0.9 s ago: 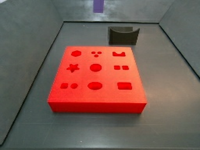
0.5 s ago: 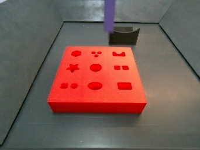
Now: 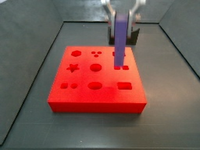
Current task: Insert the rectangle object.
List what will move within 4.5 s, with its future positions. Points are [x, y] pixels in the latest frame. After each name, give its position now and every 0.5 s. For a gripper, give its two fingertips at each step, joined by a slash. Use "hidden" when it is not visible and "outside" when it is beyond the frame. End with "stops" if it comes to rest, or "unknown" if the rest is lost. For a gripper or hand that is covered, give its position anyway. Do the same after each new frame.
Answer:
purple rectangular peg: [121, 40] [124, 57] [127, 63] [129, 68] [127, 69] [128, 69] [133, 68] [130, 69] [128, 73] [124, 83]
gripper: [129, 32]/[111, 32] [134, 55]/[115, 52] [140, 64]/[122, 59] [137, 68]/[123, 59] [132, 71]/[124, 60] [130, 72]/[126, 61] [136, 71]/[132, 60] [131, 71]/[130, 60] [130, 74]/[129, 64] [127, 84]/[126, 73]

